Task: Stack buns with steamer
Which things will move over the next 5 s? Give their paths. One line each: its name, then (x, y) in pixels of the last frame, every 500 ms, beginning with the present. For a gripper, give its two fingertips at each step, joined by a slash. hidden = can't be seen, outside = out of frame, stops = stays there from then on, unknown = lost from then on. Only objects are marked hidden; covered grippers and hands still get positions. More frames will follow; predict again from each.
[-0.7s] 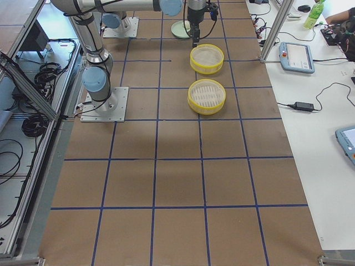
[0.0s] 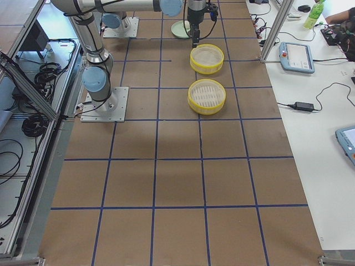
right gripper: (195, 47)/(195, 44) (195, 47)/(195, 45) (195, 48)/(195, 45) (195, 48)/(195, 45) (195, 48)/(195, 46) (199, 52)/(199, 49) (206, 76)/(207, 73) (213, 100)/(214, 96) (214, 110)/(215, 107) (210, 112)/(211, 109) (209, 108)/(210, 105)
left gripper: outside outside outside outside (189, 28)/(193, 29) (196, 27)/(201, 27) (198, 31)/(204, 31) (200, 36)/(207, 36) (198, 36)/(205, 36) (194, 34)/(198, 34) (191, 31)/(194, 31)

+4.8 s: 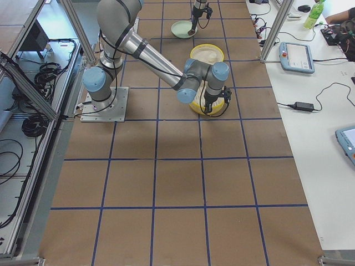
yellow slatted steamer tray: (206, 96) (210, 86) (213, 76) (213, 66) (210, 55) (208, 51) stops
brown bun: (191, 32) hidden hidden hidden hidden hidden hidden (215, 45) stops
right gripper: (207, 113)/(209, 110) (211, 100)/(212, 98) (214, 88)/(215, 86) (213, 76)/(213, 73) (206, 64)/(207, 62) (204, 60)/(205, 58) (204, 61)/(205, 59) (204, 63)/(205, 60) (200, 55)/(200, 52) (194, 45)/(195, 42) (191, 39)/(192, 37)
left gripper: (191, 32)/(194, 32) (191, 31)/(195, 31) (192, 29)/(195, 29) (195, 28)/(199, 28) (202, 29)/(205, 29) (207, 32)/(211, 32) (212, 36)/(216, 36) (213, 43)/(218, 44) outside outside outside

